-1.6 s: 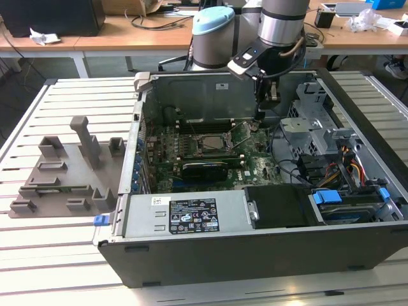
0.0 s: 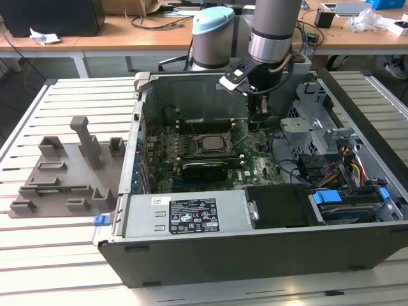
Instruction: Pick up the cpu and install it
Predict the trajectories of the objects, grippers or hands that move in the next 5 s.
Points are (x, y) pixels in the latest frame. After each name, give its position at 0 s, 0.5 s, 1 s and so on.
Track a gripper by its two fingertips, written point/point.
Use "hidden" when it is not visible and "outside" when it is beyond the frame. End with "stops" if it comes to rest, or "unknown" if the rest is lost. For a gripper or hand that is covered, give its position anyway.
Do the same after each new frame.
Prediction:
metal CPU socket load plate: (238, 134) (236, 133) (235, 132) (234, 132) (234, 131) (233, 131) (233, 131) (231, 131) (230, 131) (228, 131) (223, 135)
gripper: (252, 131)/(252, 131) (248, 131)/(248, 131) (247, 131)/(247, 131) (247, 131)/(246, 131) (246, 131)/(246, 131) (245, 131)/(245, 131) (244, 131)/(244, 131) (242, 131)/(242, 131) (240, 132)/(240, 131) (238, 132)/(238, 131) (236, 132)/(236, 131)

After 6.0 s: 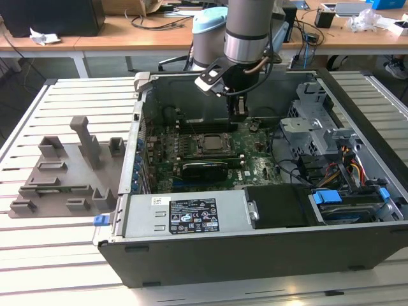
gripper: (232, 132)/(232, 132) (228, 133)/(228, 133) (213, 139)/(213, 138) (207, 142)/(207, 142) (205, 143)/(205, 143) (205, 144)/(205, 143) (211, 143)/(211, 143) (214, 139)/(214, 139) (215, 135)/(215, 135) stops

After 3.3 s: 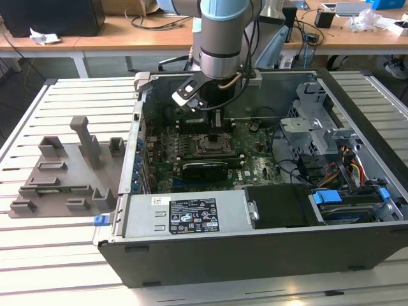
gripper: (214, 141)/(214, 141) (215, 136)/(215, 136) (215, 134)/(215, 134) (215, 133)/(215, 133) (215, 132)/(215, 132) (215, 131)/(215, 131) (215, 130)/(215, 130) stops

